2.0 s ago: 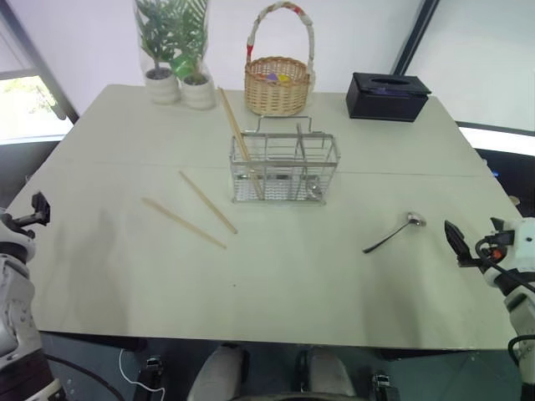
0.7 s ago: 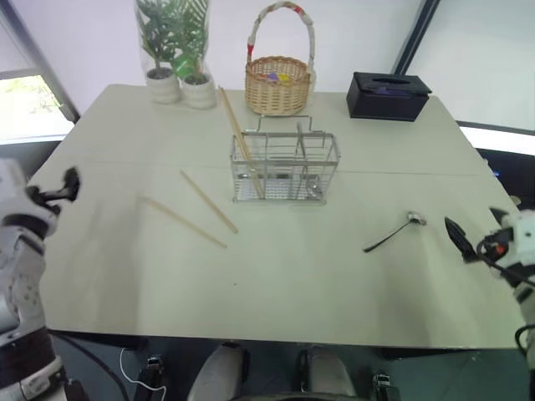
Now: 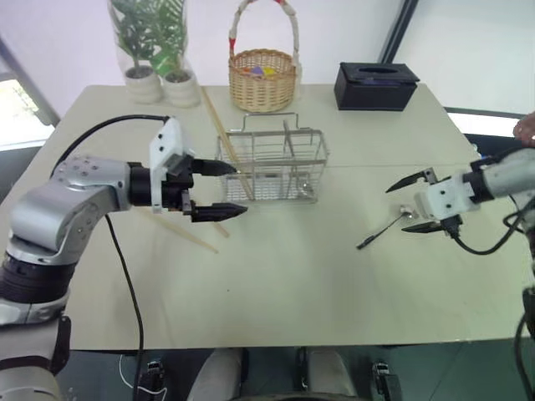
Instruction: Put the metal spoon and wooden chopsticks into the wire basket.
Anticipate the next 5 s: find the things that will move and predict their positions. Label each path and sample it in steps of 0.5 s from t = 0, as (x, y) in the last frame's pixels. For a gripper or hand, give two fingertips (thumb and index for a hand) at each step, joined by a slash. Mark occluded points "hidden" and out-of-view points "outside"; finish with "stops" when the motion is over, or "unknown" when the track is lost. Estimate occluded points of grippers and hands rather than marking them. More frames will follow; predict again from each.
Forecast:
metal spoon: (389, 226) (387, 226) (384, 176) (379, 112) (367, 53) (340, 92) (313, 130) (292, 161) (298, 162) (303, 163) (303, 163)
wooden chopstick: (175, 229) (173, 228) (173, 228) (172, 227) (172, 226) (172, 226) (172, 226) (172, 226) (179, 223) (183, 221) (184, 190)
left gripper: (248, 209)/(238, 170) (263, 216)/(255, 176) (260, 204)/(249, 165) (255, 187)/(241, 150) (252, 171)/(235, 135) (227, 143)/(202, 116) (201, 115)/(169, 96) (144, 94)/(107, 97) (129, 177)/(88, 173) (157, 194)/(122, 191) (163, 166)/(144, 169)
right gripper: (401, 230)/(385, 192) (399, 231)/(374, 203) (387, 189)/(371, 168) (373, 133)/(368, 120) (352, 67)/(356, 60) (342, 80)/(353, 65) (332, 93)/(351, 69) (328, 126)/(352, 86) (310, 182)/(321, 135) (299, 191)/(312, 147) (300, 193)/(316, 151)
human hand: (515, 134)/(525, 145) (523, 148)/(530, 159) outside outside outside outside outside outside outside (490, 153)/(496, 164) (517, 179)/(524, 188)

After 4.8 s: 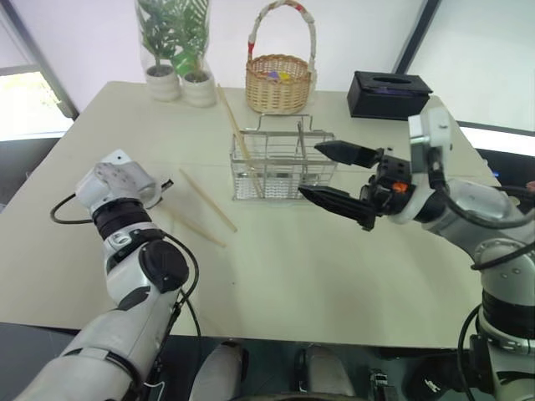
wooden chopstick: (183, 221) (186, 142) (188, 63) (219, 68) (250, 118) (252, 130) (253, 137) stops
wooden chopstick: (207, 200) (207, 200) (206, 200) (206, 200) (207, 200) (207, 200) (207, 201) (205, 204) (204, 207) (181, 135) (175, 41)
left gripper: (161, 199)/(140, 203) (166, 116)/(151, 118) (170, 33)/(161, 34) (213, 25)/(207, 23) (245, 59)/(235, 56) (181, 40)/(150, 39) (152, 76)/(109, 72) (170, 123)/(140, 120) (188, 170)/(171, 168) (165, 108)/(156, 107) (156, 0)/(149, 0)
right gripper: (298, 189)/(313, 146) (304, 199)/(321, 158) (310, 208)/(328, 170) (320, 205)/(341, 170) (326, 194)/(352, 161) (319, 190)/(343, 156) (314, 187)/(337, 155) (314, 193)/(338, 160) (315, 199)/(338, 165) stops
human hand: (527, 185)/(532, 192) (502, 171)/(512, 181) (478, 158)/(492, 170) (483, 153)/(489, 169) (505, 155)/(499, 177) (507, 154)/(502, 173) (505, 155)/(510, 162) outside outside outside outside

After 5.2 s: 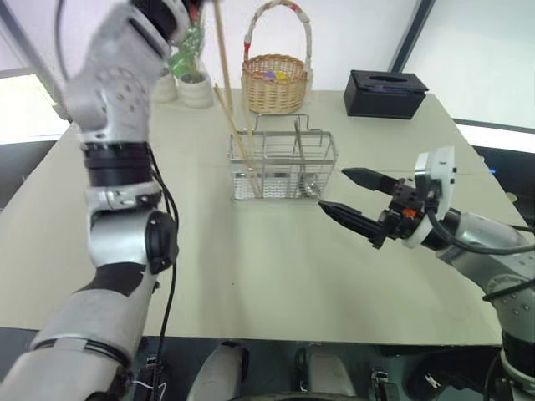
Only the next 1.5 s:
wooden chopstick: (222, 48) (252, 87) (256, 133) (257, 134)
left gripper: (218, 0)/(211, 0) (257, 43)/(251, 40) (270, 44)/(231, 41) (181, 126)/(148, 94)
right gripper: (318, 202)/(341, 170) (324, 201)/(349, 170) (325, 196)/(350, 166) (369, 197)/(395, 169)

